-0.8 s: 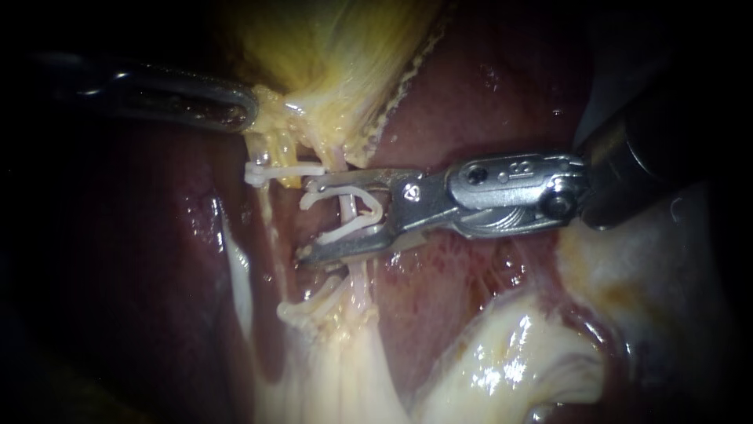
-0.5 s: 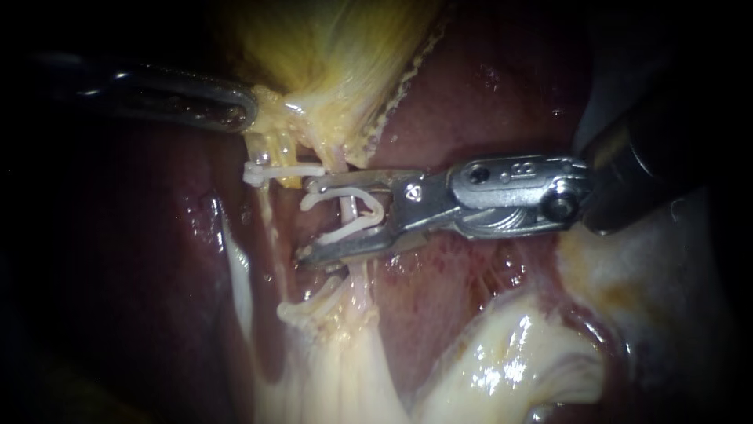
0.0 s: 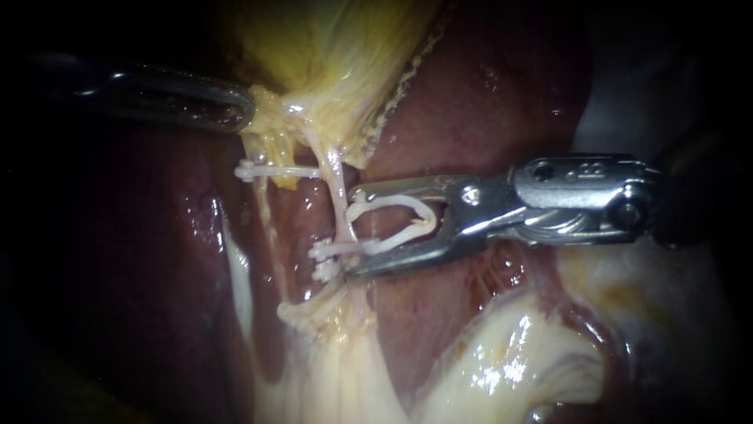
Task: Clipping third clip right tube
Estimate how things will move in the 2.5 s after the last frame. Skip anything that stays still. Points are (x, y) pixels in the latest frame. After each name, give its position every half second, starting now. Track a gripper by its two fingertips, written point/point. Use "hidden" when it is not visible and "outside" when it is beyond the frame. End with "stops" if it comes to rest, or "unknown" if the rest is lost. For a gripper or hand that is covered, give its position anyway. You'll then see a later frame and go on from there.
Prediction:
white plastic surgical clip: (392, 224) (389, 199) (338, 210) (332, 194) (333, 178) (335, 181)
right gripper: (352, 193)/(346, 273) (352, 172)/(346, 238) (300, 188)/(294, 241) (287, 175)/(289, 225) (284, 179)/(286, 196) (288, 185)/(288, 203)

